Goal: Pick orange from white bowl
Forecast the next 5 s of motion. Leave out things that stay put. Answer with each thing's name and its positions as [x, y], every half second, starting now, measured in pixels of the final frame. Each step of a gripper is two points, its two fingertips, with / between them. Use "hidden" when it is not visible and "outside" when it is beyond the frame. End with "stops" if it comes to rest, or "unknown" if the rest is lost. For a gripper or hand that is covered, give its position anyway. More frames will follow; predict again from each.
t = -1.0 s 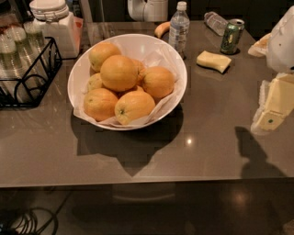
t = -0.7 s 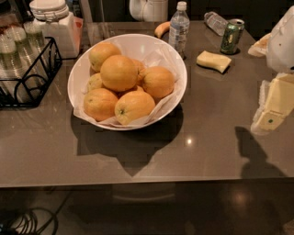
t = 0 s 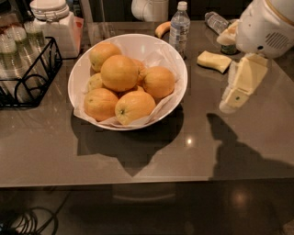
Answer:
white robot gripper with cream fingers: [225, 109]/[218, 40] [193, 94]/[186, 36] [190, 93]/[185, 35] [169, 96]/[165, 42] [153, 94]/[148, 43] [149, 96]/[146, 46] [140, 98]/[138, 50] [126, 90]/[125, 43] [119, 91]/[122, 47] [117, 93]/[126, 54] [115, 90]/[123, 56]

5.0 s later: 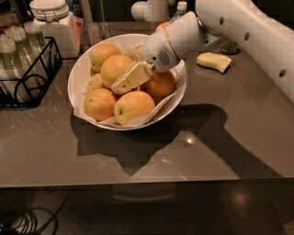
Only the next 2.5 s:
large round orange: [119, 73] [118, 71] [117, 70] [119, 68] [128, 63] [159, 60]
white robot gripper with cream fingers: [115, 90]/[123, 56] [114, 88]/[121, 55] [112, 87]/[119, 54] [115, 85]/[120, 51] [124, 83]/[130, 46] [153, 83]/[160, 39]

